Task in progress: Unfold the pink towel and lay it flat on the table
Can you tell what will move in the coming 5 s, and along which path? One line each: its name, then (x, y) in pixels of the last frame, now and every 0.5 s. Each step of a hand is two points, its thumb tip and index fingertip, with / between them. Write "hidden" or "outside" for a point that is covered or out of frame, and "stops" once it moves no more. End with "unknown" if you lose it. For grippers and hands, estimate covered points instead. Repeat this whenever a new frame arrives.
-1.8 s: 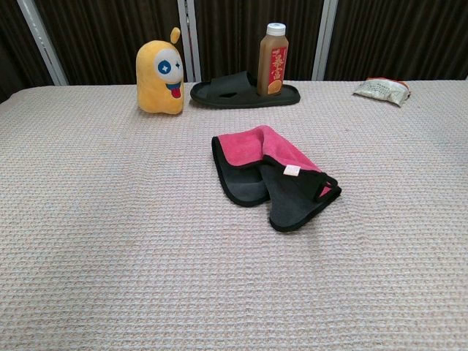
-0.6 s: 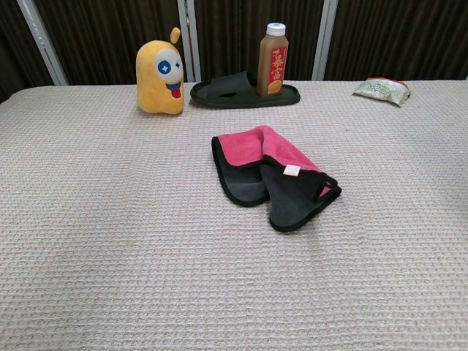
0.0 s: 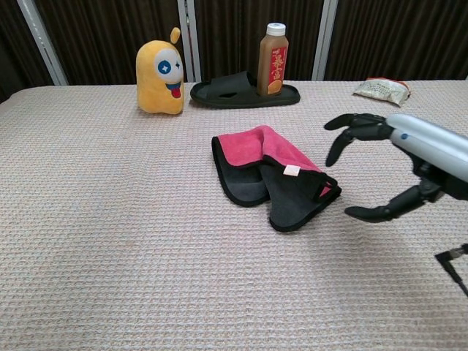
pink towel with dark grey back: (273, 174) (273, 174) (273, 174) (273, 174) (274, 174) (274, 174) (273, 173) (276, 156) (278, 125) (271, 111) (257, 109)
right robot hand: (345, 211)/(328, 165) (285, 186)/(278, 146) (288, 181)/(285, 149) (293, 176)/(293, 153) (304, 172)/(304, 158) (311, 172)/(308, 157) (311, 174)/(306, 158) (299, 111)/(295, 95) (287, 49)/(284, 33) outside outside

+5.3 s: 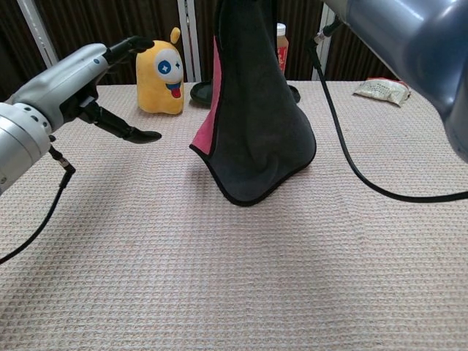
pink towel with dark grey back: (252, 107) (250, 106) (248, 106) (244, 108) (241, 108) (241, 107) (240, 106) (237, 105) (230, 101) (237, 90) (247, 73)
left robot hand: (162, 136)/(154, 44) (200, 145)/(186, 57) (215, 142)/(201, 57) (196, 144)/(181, 72) (186, 139)/(177, 108) (183, 131)/(169, 111) (180, 123)/(168, 105) (173, 103)/(162, 90) (167, 50)/(155, 38) (175, 25)/(166, 12) (181, 7)/(174, 0)
right robot hand: outside outside outside outside outside outside outside outside (286, 6)/(283, 0) (306, 16)/(302, 0) outside

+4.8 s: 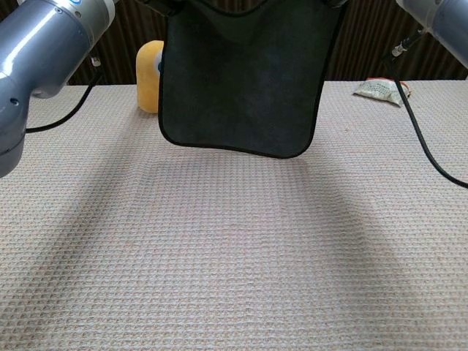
pink towel with dark grey back: (245, 77) (250, 67) (253, 79) (252, 102) (252, 132) (254, 149) (253, 167) (246, 180) (245, 186) (246, 192) (247, 205)
left robot hand: (181, 7)/(174, 0) outside (211, 23)/(204, 9) (193, 74)/(183, 62) (179, 105)/(165, 94) (169, 138)/(156, 122) (160, 166)/(148, 152) (166, 191)/(156, 178) (161, 202)/(150, 190) (158, 213)/(153, 198) (160, 236)/(175, 194)
right robot hand: outside outside (315, 8)/(310, 0) (312, 69)/(310, 53) (327, 105)/(324, 91) (345, 140)/(341, 126) (341, 182)/(336, 167) (332, 204)/(327, 191) (331, 220)/(326, 207) (333, 237)/(327, 224) (339, 260)/(322, 217)

